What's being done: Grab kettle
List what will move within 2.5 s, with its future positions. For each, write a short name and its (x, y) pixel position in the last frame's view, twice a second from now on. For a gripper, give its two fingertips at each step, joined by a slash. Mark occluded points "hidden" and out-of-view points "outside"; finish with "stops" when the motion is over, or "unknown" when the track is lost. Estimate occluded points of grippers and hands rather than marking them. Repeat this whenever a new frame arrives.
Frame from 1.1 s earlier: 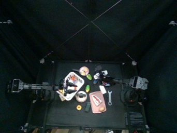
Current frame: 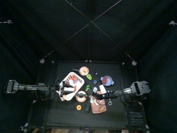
robot's right gripper: (85, 98)/(86, 91) (82, 100)/(83, 94) (80, 98)/(82, 92) (80, 98)/(82, 92) (81, 97)/(82, 94) (81, 97)/(81, 94)

